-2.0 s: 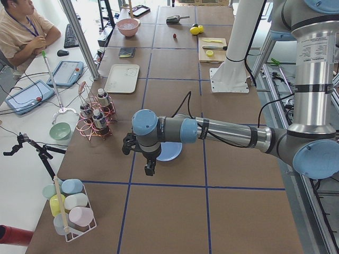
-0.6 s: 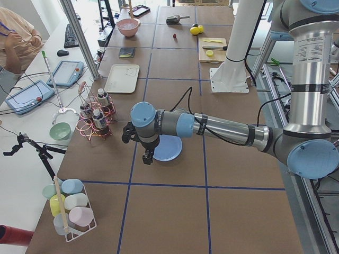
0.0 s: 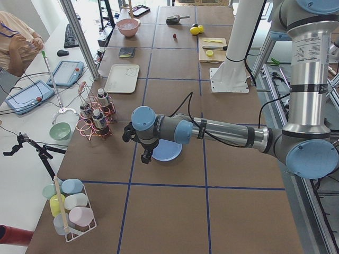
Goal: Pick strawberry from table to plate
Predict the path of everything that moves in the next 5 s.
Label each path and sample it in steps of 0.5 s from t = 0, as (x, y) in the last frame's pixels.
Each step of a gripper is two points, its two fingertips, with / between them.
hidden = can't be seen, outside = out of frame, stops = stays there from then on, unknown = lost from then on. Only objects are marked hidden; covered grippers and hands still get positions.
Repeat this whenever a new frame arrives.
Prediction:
blue plate: (167, 147) (167, 147) (167, 147) (167, 147) (167, 145) (167, 137) (168, 130) (168, 109) (169, 85) (169, 75) (169, 76)
robot's left gripper: (149, 160)/(156, 143) (153, 163)/(160, 148) (158, 165)/(163, 151) (159, 166)/(163, 154) (160, 166)/(164, 156) (161, 163)/(162, 158) (161, 145)/(162, 144) (158, 112)/(158, 111) (165, 88)/(165, 87) (168, 87)/(168, 86) (168, 87)/(168, 86)

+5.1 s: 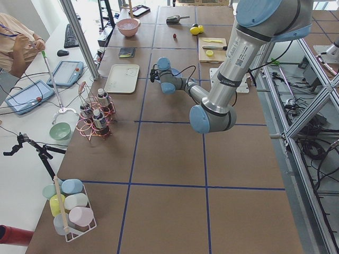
red strawberry: (175, 36) (175, 36) (175, 36) (175, 36) (175, 36) (175, 36) (175, 36) (175, 36) (171, 39) (166, 44) hidden
robot's left gripper: (168, 87)/(168, 86) (169, 87)/(169, 86) (169, 87)/(169, 85) (167, 88)/(168, 79) (167, 86)/(168, 77) (167, 86)/(168, 77) (167, 87)/(168, 77) (167, 86)/(168, 76) (167, 84)/(168, 74) (164, 87)/(165, 76) (158, 97)/(160, 86)
robot's right gripper: (174, 9)/(174, 7) (174, 9)/(174, 7) (174, 10)/(174, 7) (174, 18)/(174, 15) (172, 31)/(172, 27) (174, 39)/(174, 34) (175, 40)/(175, 36) (175, 40)/(175, 38) (173, 39)/(174, 38) (166, 48)/(167, 47) (166, 63)/(168, 62)

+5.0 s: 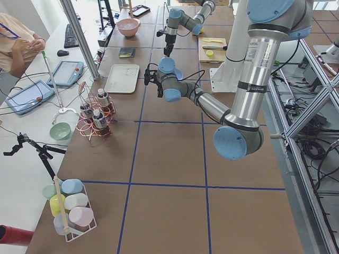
robot's left gripper: (159, 96)/(160, 85) (156, 103)/(158, 91) (156, 103)/(158, 92) (156, 103)/(158, 92) (156, 104)/(158, 92) (156, 103)/(158, 91) (156, 103)/(158, 91) (156, 108)/(159, 96) (148, 125)/(155, 113) (131, 149)/(143, 137) (138, 156)/(147, 140)
robot's right gripper: (166, 62)/(168, 61) (167, 76)/(169, 75) (168, 80)/(170, 78) (169, 80)/(171, 79) (169, 80)/(171, 78) (169, 80)/(171, 78) (167, 79)/(172, 73) (171, 62)/(175, 57) (173, 39)/(175, 33) (172, 19)/(172, 14) (175, 6)/(174, 2)

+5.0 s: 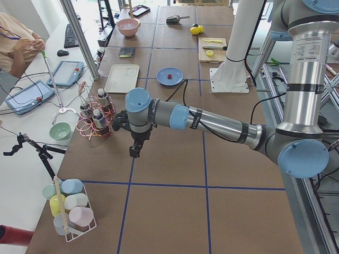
robot's left gripper: (137, 156)/(146, 140) (142, 157)/(149, 140) (142, 159)/(149, 142) (143, 161)/(150, 144) (147, 171)/(152, 153) (148, 172)/(152, 153) (148, 171)/(152, 153) (146, 168)/(151, 150) (144, 167)/(150, 149) (145, 167)/(150, 149) (147, 172)/(152, 154)
robot's right gripper: (174, 7)/(174, 3) (177, 4)/(176, 0) (175, 6)/(175, 2) (175, 10)/(173, 6) (173, 10)/(171, 7) (170, 11)/(168, 7) (170, 11)/(168, 7) (169, 11)/(168, 7) (170, 12)/(168, 8) (169, 14)/(168, 10) (170, 14)/(170, 11)

